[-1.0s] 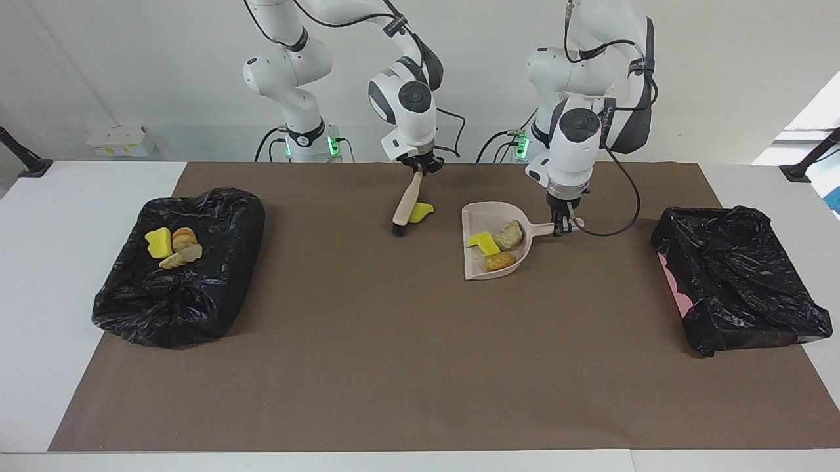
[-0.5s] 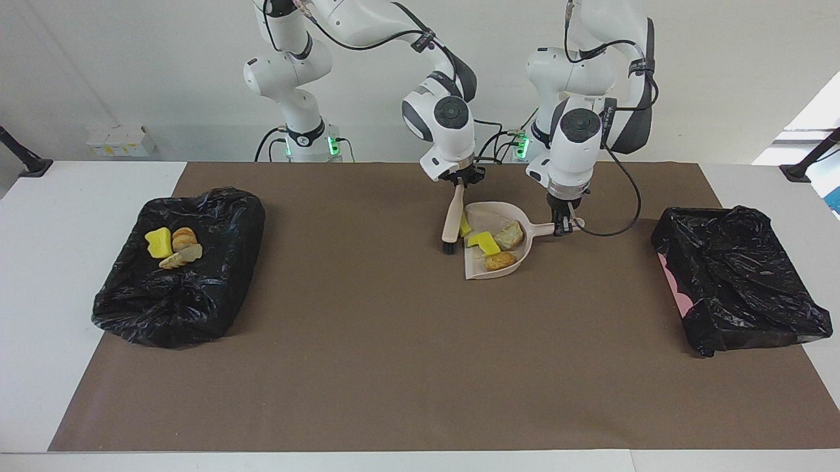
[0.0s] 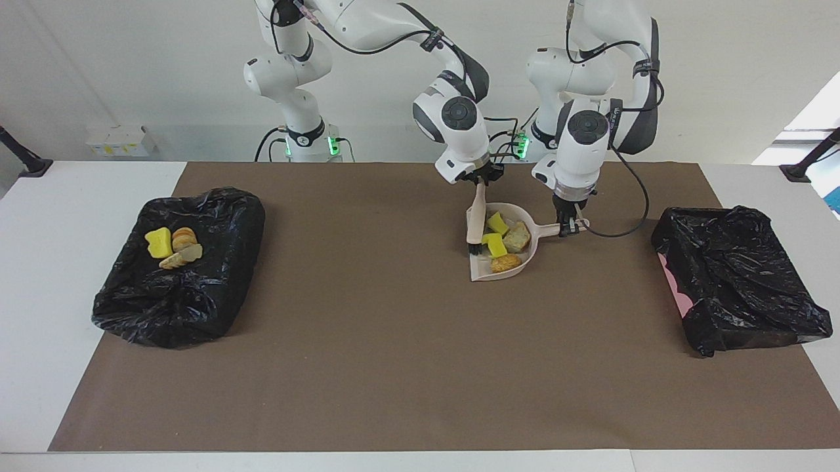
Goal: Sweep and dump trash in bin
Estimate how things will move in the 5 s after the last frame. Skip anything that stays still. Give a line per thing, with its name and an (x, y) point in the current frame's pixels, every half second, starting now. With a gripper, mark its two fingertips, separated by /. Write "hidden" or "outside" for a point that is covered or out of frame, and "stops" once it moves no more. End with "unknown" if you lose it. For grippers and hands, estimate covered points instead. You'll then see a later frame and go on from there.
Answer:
beige hand brush: (476, 216) (463, 209) (465, 194) (467, 190) (464, 196) stops
pale pink dustpan: (505, 240) (513, 245) (547, 253) (631, 244) (741, 231) (793, 239) (807, 242) (823, 239) (786, 251) (701, 286) (620, 314)
small yellow sponge piece: (497, 223) (505, 229) (537, 236) (616, 227) (714, 213) (767, 226) (752, 238) (753, 248) hidden (753, 249) (753, 249)
yellow and green sponge piece: (493, 244) (500, 250) (533, 258) (624, 251) (740, 236) (787, 249) (751, 274) (741, 275) stops
pale bread chunk: (517, 236) (525, 241) (560, 247) (646, 237) (752, 218) (807, 227) (786, 240) (768, 262) hidden (766, 265) (766, 265)
golden oval bread roll: (505, 262) (518, 269) (555, 276) (653, 268) (777, 250) (827, 262) (791, 272) (751, 294) stops
robot's left gripper: (560, 226)/(562, 236) (569, 229)/(573, 238) (601, 234)/(606, 244) (695, 213)/(704, 223) (797, 183)/(812, 190) outside outside outside outside (745, 223)/(760, 230) (635, 245)/(649, 250)
robot's right gripper: (478, 184)/(487, 184) (463, 176)/(472, 176) (456, 160)/(464, 159) (458, 158)/(466, 158) (457, 167)/(465, 166) (456, 169)/(464, 169) (453, 170)/(461, 170) (443, 165)/(469, 165) (416, 166)/(451, 166) (372, 181)/(411, 178) (292, 195)/(336, 190)

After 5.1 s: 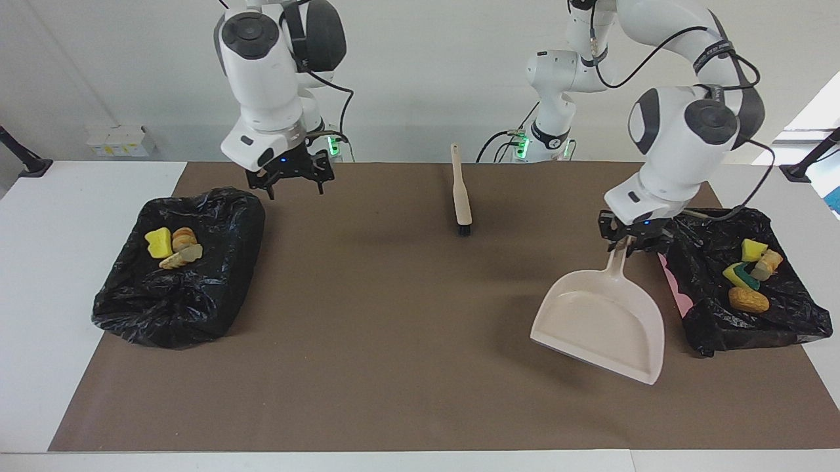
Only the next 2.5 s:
pale pink dustpan: (602, 320) (525, 338) (482, 343) stops
robot's left gripper: (610, 249)/(624, 254) (521, 273)/(534, 274) (475, 276)/(488, 278) (472, 282)/(485, 283) (472, 280)/(506, 282) (553, 248)/(598, 252)
robot's right gripper: (274, 196)/(318, 192) (220, 188)/(268, 188) (195, 180)/(242, 182) (198, 175)/(245, 176) (196, 175)/(243, 177) (191, 175)/(237, 177)

